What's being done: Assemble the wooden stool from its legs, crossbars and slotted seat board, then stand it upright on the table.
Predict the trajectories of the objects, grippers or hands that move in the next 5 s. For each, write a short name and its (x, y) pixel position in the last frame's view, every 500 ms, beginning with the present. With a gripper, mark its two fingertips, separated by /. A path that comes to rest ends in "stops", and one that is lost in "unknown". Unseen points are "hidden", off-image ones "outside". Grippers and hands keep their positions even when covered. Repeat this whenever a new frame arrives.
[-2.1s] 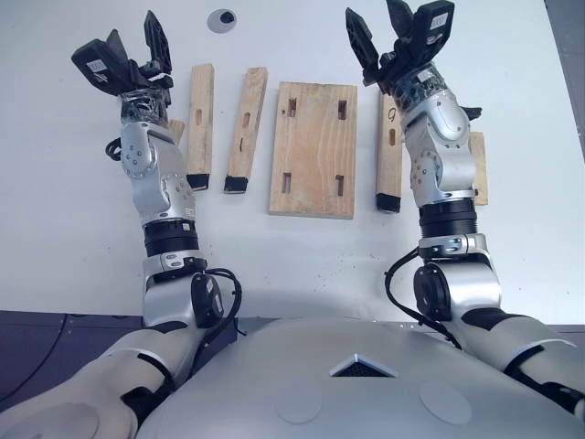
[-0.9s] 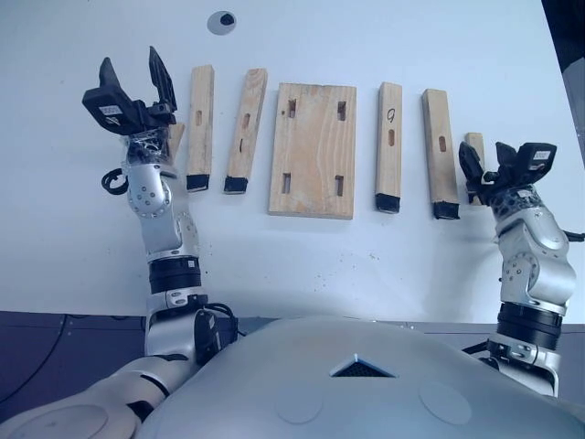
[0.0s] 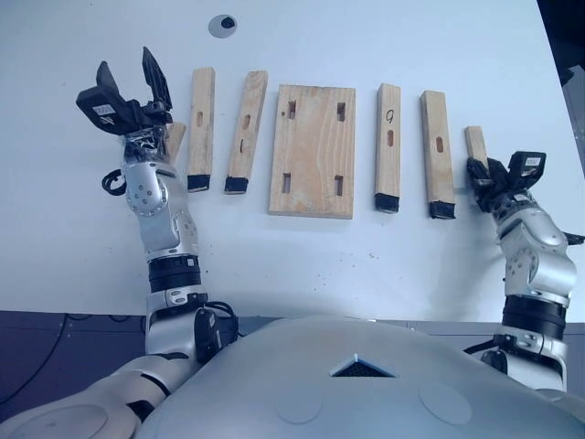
short wooden crossbar: (479, 161) hidden hidden hidden (291, 18) (163, 85) (166, 89) (165, 90) (177, 89) stops
left gripper: (103, 60)/(144, 47) outside outside outside outside (135, 56)/(148, 50) (140, 60)/(153, 55) (138, 62)/(149, 57) (158, 62)/(170, 56) (170, 84)/(189, 82) (175, 130)/(204, 131)
right gripper: (470, 158)/(489, 158) outside (331, 0)/(352, 0) (318, 2)/(339, 0) (318, 19)/(345, 6) (349, 53)/(379, 28) (351, 53)/(379, 28) (351, 53)/(379, 28) (346, 57)/(373, 32) stops

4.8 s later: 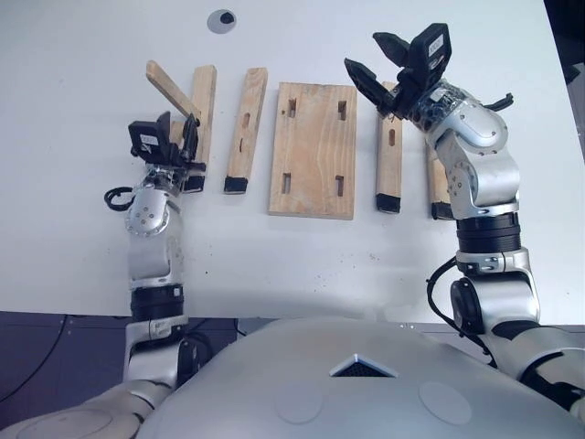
wooden leg with black tip: (199, 128) (202, 128) (189, 73) (268, 27) (320, 22) (335, 28) (339, 40) (360, 67) (385, 97) (409, 128) (393, 130)
short wooden crossbar: (174, 92) (184, 92) (157, 34) hidden hidden hidden (324, 1) (325, 39) (328, 86) (330, 134) (314, 145)
left gripper: (168, 112)/(192, 113) (186, 157)/(222, 156) (174, 114)/(205, 112) (264, 46)/(281, 40) (304, 50)/(319, 46) (313, 63)/(329, 60) (304, 77)/(319, 75) (262, 71)/(280, 64) (213, 60)/(234, 47) (164, 48)/(188, 30) (174, 60)/(198, 42)
right gripper: (345, 59)/(373, 34) (345, 64)/(373, 39) (346, 35)/(378, 10) (338, 10)/(356, 1) (344, 5)/(357, 0) (353, 4)/(360, 0) (343, 7)/(357, 0) (350, 41)/(360, 45) (363, 84)/(365, 102) (376, 126)/(370, 159) (356, 131)/(356, 165)

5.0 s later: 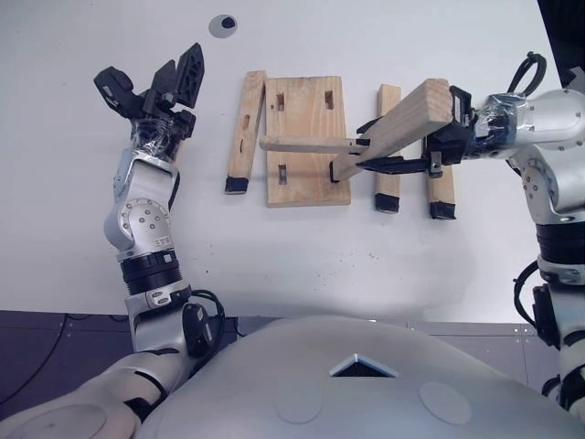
wooden leg with black tip: (393, 130) (384, 119) (384, 112) (387, 118) (390, 125) stops
wooden leg marked 9: (390, 147) (390, 147) (390, 147) (402, 147) (413, 146) (415, 146) (408, 148) (403, 149) (401, 148) (402, 99) (403, 4)
short wooden crossbar: (314, 145) (309, 138) (310, 132) (311, 137) (312, 143) stops
left gripper: (174, 60)/(198, 42) (175, 66)/(200, 48) (178, 74)/(203, 59) (170, 77)/(195, 60) (162, 79)/(188, 62) (160, 86)/(185, 69) (160, 90)/(185, 72) (160, 89)/(185, 72) (160, 89)/(185, 71) (180, 59)/(205, 47) (229, 0)/(256, 0)
right gripper: (356, 131)/(356, 165) (351, 123)/(351, 156) (350, 119)/(351, 149) (368, 126)/(364, 162) (385, 134)/(377, 175) (404, 130)/(383, 162) (404, 134)/(376, 159) (405, 131)/(377, 157) (411, 130)/(385, 152) (408, 93)/(388, 101) (400, 0)/(383, 0)

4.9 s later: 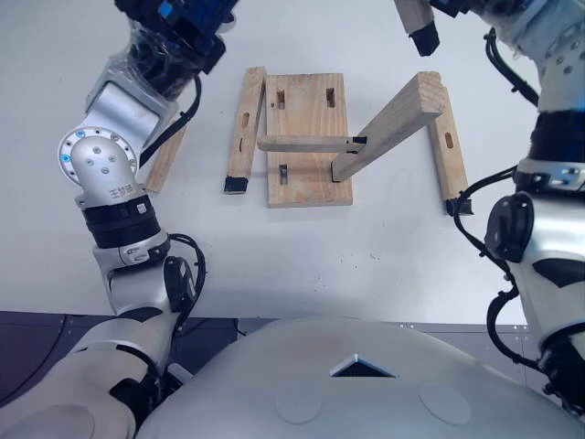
wooden leg with black tip: (390, 126) (390, 126) (390, 126) (390, 126) (390, 126) (390, 126) (389, 130) (387, 135) (386, 139) (384, 137) (383, 135)
wooden leg marked 9: (408, 2) (383, 14) (336, 25) (259, 34) (220, 118) (203, 125) (215, 128) (228, 131) (240, 134) (239, 137) (238, 141)
short wooden crossbar: (312, 144) (312, 144) (312, 144) (312, 144) (312, 144) (312, 144) (311, 147) (310, 150) (310, 154) stops
left gripper: (219, 0)/(247, 0) (268, 0)/(293, 0) (279, 1)/(303, 3) (233, 2)/(261, 9) (236, 112)/(251, 135) (225, 122)/(237, 149) (233, 129)/(246, 156) (241, 137)/(256, 162) (249, 145)/(265, 169) (235, 133)/(249, 164) (220, 121)/(233, 159)
right gripper: (407, 0)/(388, 0) (372, 0)/(363, 0) (366, 0)/(358, 0) (402, 0)/(384, 0) outside (466, 0)/(443, 0) (468, 0)/(443, 0) (469, 0)/(443, 0) (471, 0)/(443, 0) (442, 83)/(430, 101) (413, 166)/(418, 201)

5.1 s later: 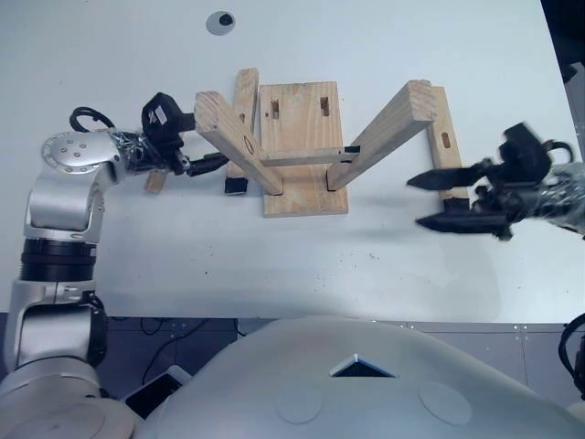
slotted wooden seat board: (303, 148) (307, 161) (309, 152) (310, 147) (308, 147) stops
wooden leg with black tip: (383, 134) (409, 84) (398, 53) (376, 45) (338, 43) (301, 40) (271, 38) stops
wooden leg marked 1: (241, 131) (201, 139) (192, 148) stops
wooden leg marked 9: (238, 142) (342, 180) (389, 146) (398, 117) (388, 91) (378, 65) (369, 44) stops
short wooden crossbar: (308, 156) (371, 134) (385, 101) (377, 81) (356, 67) (336, 52) (319, 40) stops
short wooden crossbar: (166, 156) (164, 159) (153, 169) hidden hidden hidden (150, 169) (149, 170) (149, 170) (68, 54) (252, 7)
left gripper: (218, 119)/(230, 158) (290, 109)/(306, 148) (235, 44)/(267, 79) (260, 84)/(278, 122) (255, 98)/(272, 136) (250, 112)/(267, 151) (237, 128)/(254, 164) (192, 153)/(213, 171) (148, 178)/(171, 178) (56, 66)/(85, 61) (245, 7)/(279, 6)
right gripper: (407, 183)/(415, 221) (371, 153)/(365, 197) (378, 193)/(377, 232) (344, 188)/(334, 217) (355, 165)/(339, 193) (365, 143)/(344, 169) (377, 125)/(351, 149) (393, 121)/(365, 144) (408, 117)/(378, 139) (431, 72)/(397, 85) (442, 12)/(409, 14)

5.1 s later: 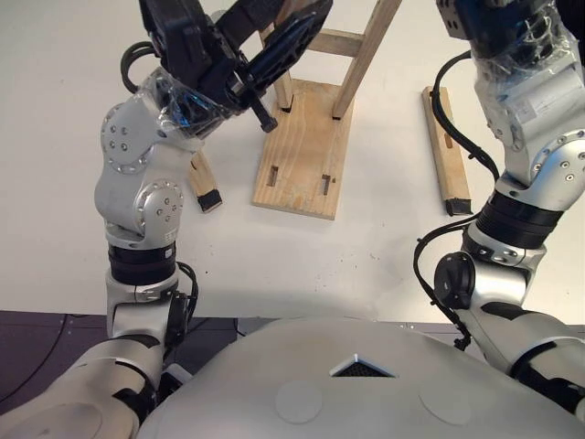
wooden leg with black tip: (448, 151) (448, 151) (448, 151) (448, 151) (448, 151) (446, 151) (448, 149) (449, 149) (451, 149) (447, 147) (473, 20)
short wooden crossbar: (303, 3) (327, 5) (335, 3) (413, 31) (502, 98) (484, 113) (476, 114) (477, 114) (482, 114) (476, 114) hidden
left gripper: (297, 0)/(332, 0) (311, 0)/(341, 21) (271, 0)/(318, 17) (178, 0)/(247, 12) (68, 0)/(137, 0) (71, 0)/(139, 0) (76, 0)/(142, 0) (83, 0)/(146, 0) (90, 2)/(148, 0) (97, 8)/(153, 5) (298, 25)/(328, 37)
right gripper: (443, 0)/(411, 0) (411, 0)/(384, 0) (431, 0)/(408, 0) (499, 25)/(479, 23) (532, 79)/(518, 74) (509, 94)/(494, 91) (493, 103)/(475, 102) (476, 131)/(456, 136) (474, 152)/(442, 166) (472, 163)/(444, 173) (489, 6)/(463, 8)

